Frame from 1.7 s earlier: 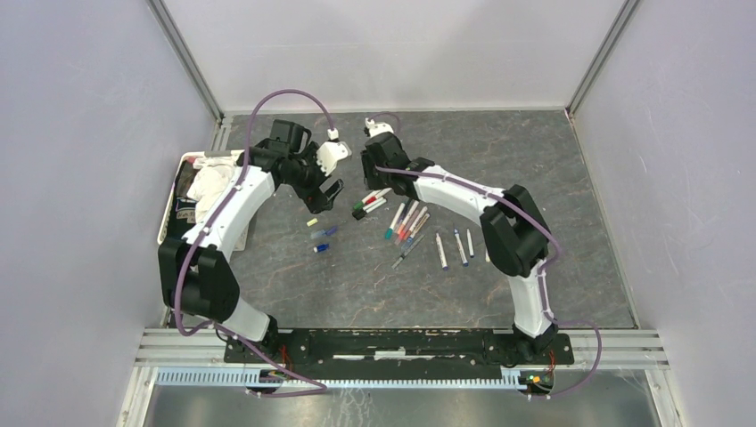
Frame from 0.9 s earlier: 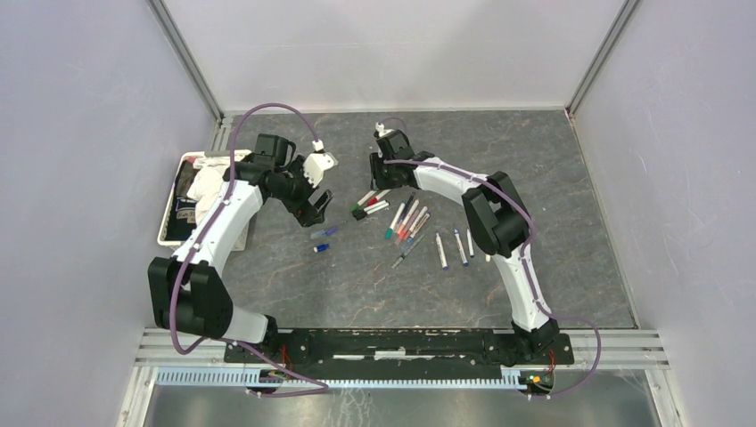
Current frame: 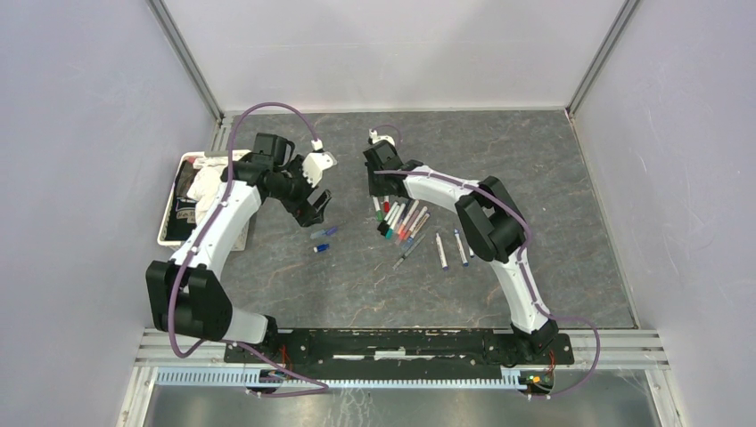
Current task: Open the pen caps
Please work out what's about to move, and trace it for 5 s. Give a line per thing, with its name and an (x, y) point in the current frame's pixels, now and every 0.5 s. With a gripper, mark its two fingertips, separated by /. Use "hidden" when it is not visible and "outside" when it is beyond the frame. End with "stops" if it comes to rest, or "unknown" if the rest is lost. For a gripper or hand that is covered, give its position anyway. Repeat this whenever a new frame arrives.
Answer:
robot's left gripper: (306, 195)/(323, 219) (308, 188)/(325, 212) (333, 187)/(348, 211) (331, 180)/(354, 199) (353, 190)/(372, 213) (358, 196)/(376, 217) (362, 195)/(382, 207) (368, 197)/(385, 207) (370, 199)/(384, 206) stops
robot's right gripper: (375, 189)/(375, 189) (360, 169)/(360, 169) (356, 176)/(356, 176) (382, 210)/(382, 210) (387, 216)/(387, 216) (392, 213)/(394, 213) (417, 213)/(432, 211) (412, 214)/(432, 210) (419, 214)/(419, 214) stops

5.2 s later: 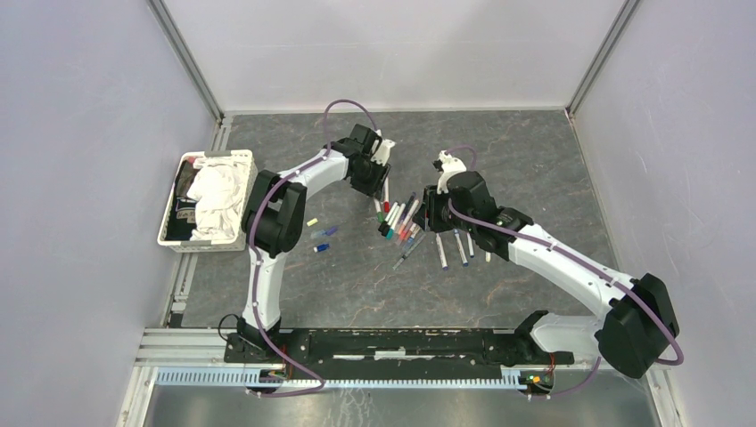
white marker with green cap: (377, 206) (367, 206) (363, 204) (359, 227) (359, 238) (360, 243) (360, 244) (371, 238) stops
green cap: (379, 216) (361, 217) (350, 213) (341, 233) (340, 242) (341, 246) (341, 247) hidden hidden hidden hidden
robot's left gripper: (371, 194)/(379, 198) (373, 195)/(373, 195) (373, 195)/(373, 195) (370, 225)/(370, 225) (372, 236)/(372, 236) (374, 242)/(374, 242) (374, 243)/(374, 243) (363, 225)/(362, 247) (355, 233)/(354, 242) (358, 240)/(357, 249) (357, 245)/(357, 245)
robot's right gripper: (414, 217)/(422, 215) (414, 219)/(424, 218) (403, 221)/(421, 215) (389, 229)/(403, 214) (381, 244)/(385, 229) (379, 243)/(380, 236) (378, 243)/(378, 243) (390, 238)/(390, 238) stops

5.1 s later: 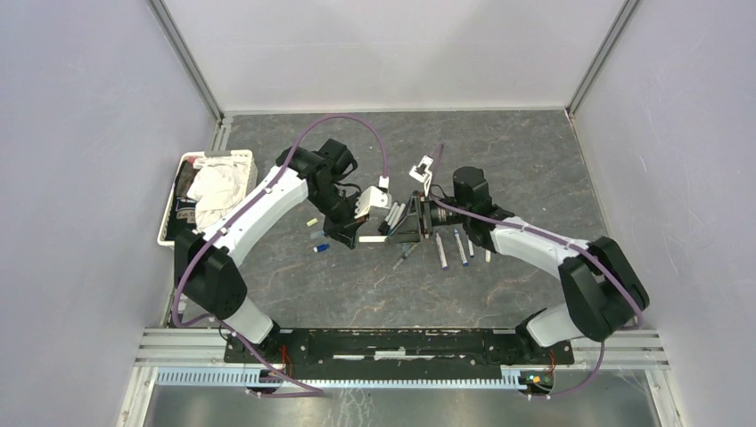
white marker with green cap: (367, 239) (367, 243) (372, 251) (375, 251) (376, 253) (412, 251) (453, 247) (491, 245) (502, 249) stops
robot's left gripper: (355, 245)/(355, 246) (353, 248)/(353, 248) (352, 249)/(352, 250) (354, 248)/(354, 249) (353, 250)/(352, 250) (308, 228)/(308, 228) (331, 220)/(331, 220) (330, 214)/(330, 215) (329, 205)/(336, 224) (317, 166)/(333, 191) (308, 158)/(326, 184)
robot's right gripper: (386, 241)/(389, 235) (369, 246)/(370, 244) (363, 251)/(364, 250) (361, 256)/(362, 255) (363, 258)/(364, 257) (391, 274)/(392, 274) (435, 225)/(438, 224) (485, 224)/(488, 224) (502, 237)/(505, 237) stops

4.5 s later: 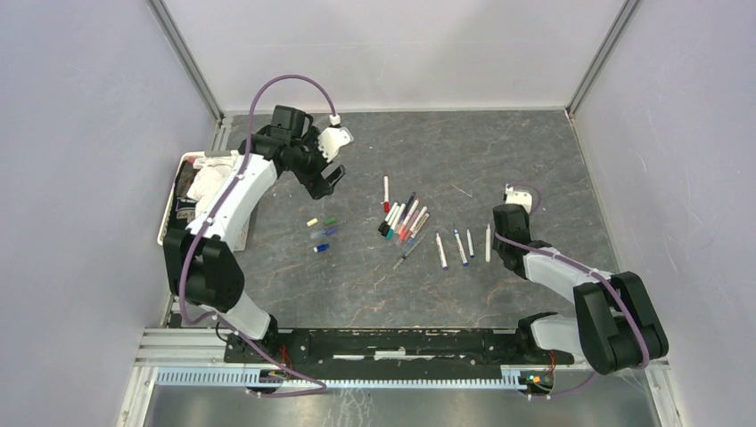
white marker with red cap: (386, 195) (386, 195) (386, 195) (386, 195) (386, 195) (383, 194) (363, 187) (349, 166) (341, 166) stops
red cap: (386, 208) (386, 208) (386, 208) (386, 208) (386, 208) (384, 207) (367, 202) (349, 188) (337, 190) (332, 190) (329, 191)
robot's left gripper: (316, 165)/(333, 191) (307, 157)/(326, 184) (290, 150)/(313, 173) (295, 160)/(319, 177) (291, 180)/(316, 196) (289, 182)/(314, 199) (292, 184)/(317, 200) (318, 189)/(335, 203) (329, 194)/(339, 206) (333, 195)/(337, 201) (336, 198)/(336, 198)
robot's right gripper: (505, 237)/(508, 237) (502, 236)/(509, 237) (496, 228)/(509, 229) (430, 198)/(447, 194) (381, 190)/(395, 185) (384, 189)/(387, 187) (362, 180)/(362, 180) (351, 161)/(351, 161) (342, 161)/(342, 161) stops

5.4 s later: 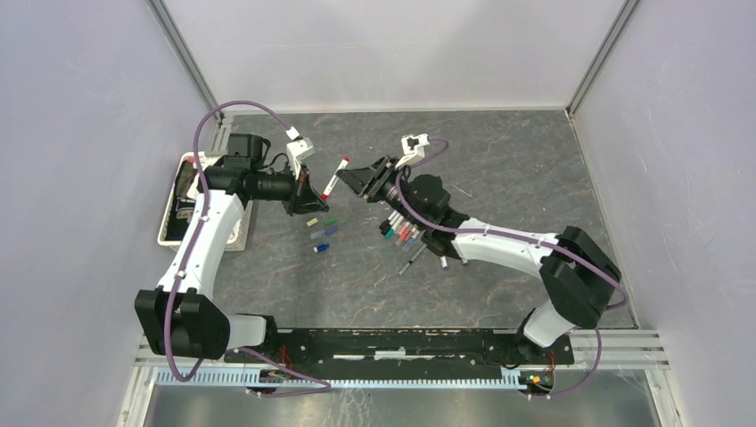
white marker with red cap: (334, 179) (332, 228) (339, 241) (344, 247) (344, 248) (351, 250) (351, 250) (351, 250) (351, 250) (394, 263) (438, 234)
red cap: (325, 198) (314, 232) hidden hidden hidden hidden hidden hidden hidden hidden hidden
robot's left gripper: (328, 206)/(328, 206) (311, 238)/(311, 238) (316, 245)/(316, 245) (318, 246)/(318, 246) (321, 241)/(319, 250) (330, 246)/(327, 257) (331, 248)/(330, 251) (330, 248)/(329, 251) (328, 247)/(327, 250) (294, 222)/(294, 225) (318, 232)/(318, 234)
robot's right gripper: (340, 169)/(346, 170) (352, 187)/(362, 184) (335, 241)/(342, 238) (330, 252)/(334, 251) (332, 253)/(332, 252) (341, 253)/(341, 253) (340, 252)/(341, 252) (335, 254)/(336, 253) (336, 253)/(336, 253) (383, 267)/(384, 266) (423, 230)/(424, 229)

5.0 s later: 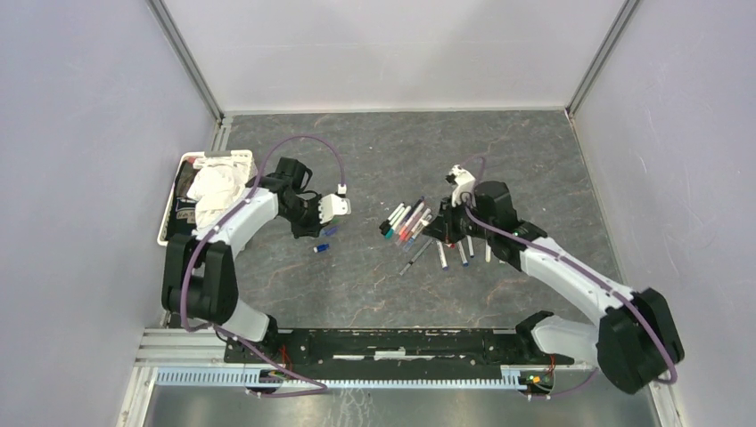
white marker with red cap: (438, 234) (473, 232) (483, 239) (481, 246) stops
white marker with black cap: (391, 217) (391, 217) (391, 217) (391, 217) (391, 217) (391, 217) (389, 216) (384, 215) (368, 215) (357, 195) (351, 182)
robot's left gripper: (318, 231)/(318, 234) (320, 224)/(322, 233) (320, 199)/(328, 224) (295, 162)/(316, 189) (290, 164)/(314, 189) (292, 174)/(317, 195) (292, 178)/(317, 199) (291, 179)/(316, 201) (293, 181)/(318, 202) (309, 188)/(332, 206) (332, 192)/(349, 207)
robot's right gripper: (424, 229)/(426, 229) (466, 225)/(468, 225) (478, 228)/(480, 228) (476, 234)/(483, 234) (464, 212)/(475, 212) (394, 199)/(405, 195) (387, 212)/(397, 209) (383, 210)/(391, 208) (367, 209)/(367, 209) (364, 181)/(364, 181) (349, 176)/(349, 176)

